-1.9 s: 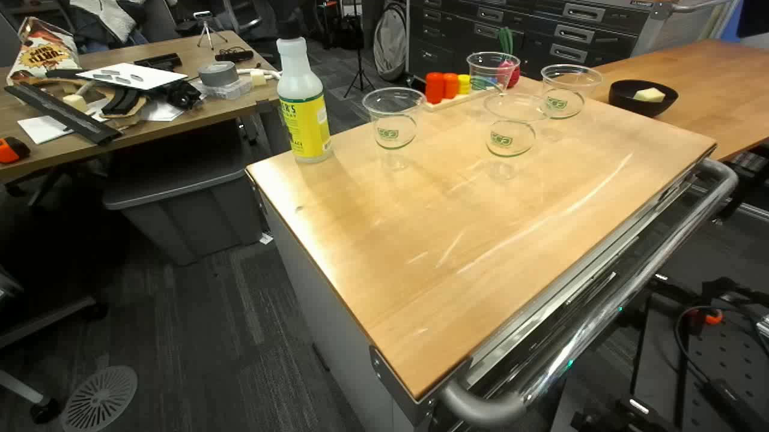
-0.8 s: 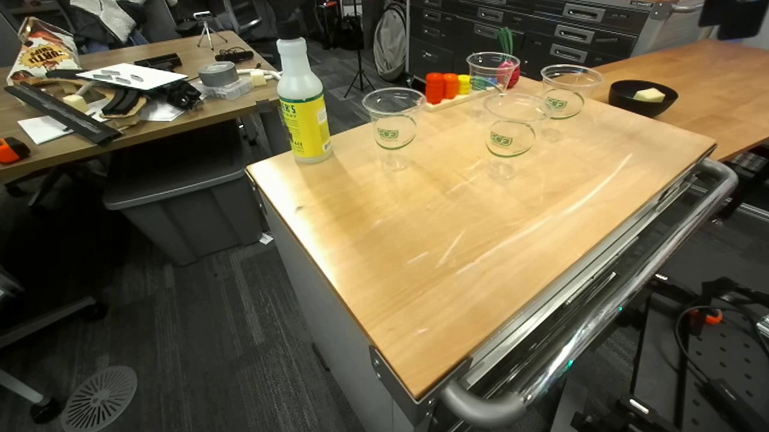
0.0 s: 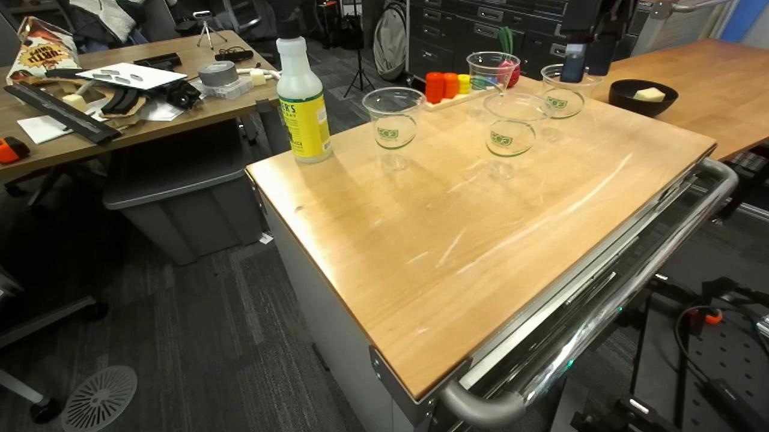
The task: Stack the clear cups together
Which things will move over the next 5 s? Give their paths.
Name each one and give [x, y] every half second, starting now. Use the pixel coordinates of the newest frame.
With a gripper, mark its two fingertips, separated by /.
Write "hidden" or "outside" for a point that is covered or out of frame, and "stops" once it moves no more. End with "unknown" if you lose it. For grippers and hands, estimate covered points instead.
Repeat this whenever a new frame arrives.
clear plastic cup: [509, 134] [509, 134] [509, 134] [508, 134] [498, 95] [487, 54] [476, 12] [427, 17] [408, 36] [399, 56] [396, 71]
gripper: [596, 77]/[572, 85] [569, 98]/[534, 107] [559, 111]/[526, 119] [538, 118]/[527, 119] [539, 112]/[536, 112] [535, 57]/[532, 56] outside outside [434, 12]/[431, 11] [429, 43]/[426, 42] [419, 53]/[417, 52]

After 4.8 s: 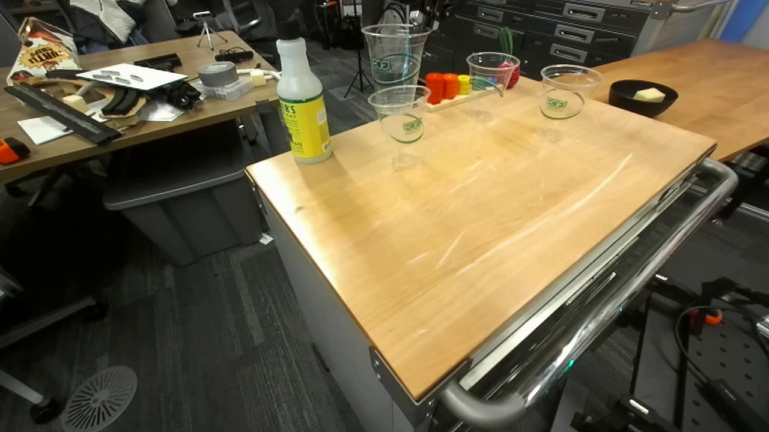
clear plastic cup: [394, 67] [399, 76] [404, 86] [406, 115] [406, 121] [406, 121] [406, 121] [410, 118] [414, 101] [442, 71] [474, 40]
clear plastic cup: [401, 125] [405, 125] [407, 125] [406, 125] [406, 125] [406, 125] [406, 125] [410, 122] [414, 106] [442, 76] [473, 44]
gripper: [422, 50]/[419, 49] [423, 59]/[421, 58] [433, 67]/[430, 65] [447, 68]/[421, 57] [466, 70]/[425, 59] [465, 83]/[421, 80] [459, 104]/[428, 106] [442, 107]/[436, 107] [442, 94]/[438, 93] [497, 7]/[493, 4] outside

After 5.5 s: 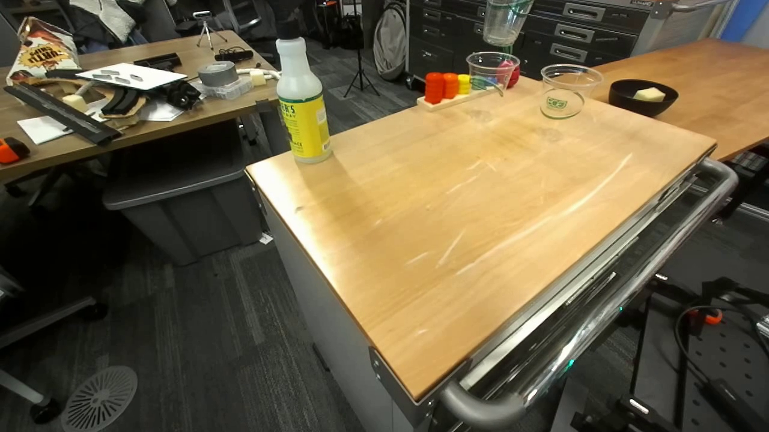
clear plastic cup: [508, 6] [507, 11] [503, 24] [503, 35] [498, 64] [495, 82] stops
clear plastic cup: [507, 10] [506, 14] [502, 29] [501, 39] [497, 68] [494, 85] stops
gripper: outside outside [538, 2]/outside [530, 22]/[526, 20] [543, 33]/[529, 28] [562, 34]/[521, 22] [565, 38]/[518, 27] [552, 53]/[507, 46] [543, 72]/[508, 67] [525, 77]/[517, 76] [525, 77]/[520, 76]

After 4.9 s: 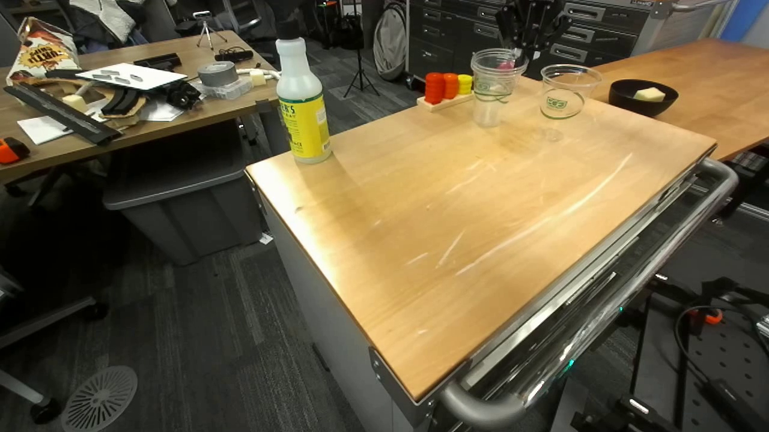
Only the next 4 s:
clear plastic cup: [494, 84] [509, 40] [534, 24] [562, 29] [590, 34] [586, 46] [581, 66] [573, 92] [573, 92]
clear plastic cup: [493, 88] [507, 44] [533, 28] [560, 33] [588, 38] [584, 51] [579, 70] [572, 96] [572, 96]
clear plastic cup: [491, 91] [505, 48] [530, 32] [558, 38] [585, 43] [581, 56] [577, 74] [571, 100] [571, 100]
gripper: [525, 78]/[520, 77] [531, 35]/[526, 33] outside outside [635, 21]/[629, 19] [628, 41]/[622, 39] [631, 52]/[612, 48] [656, 45]/[606, 34] outside

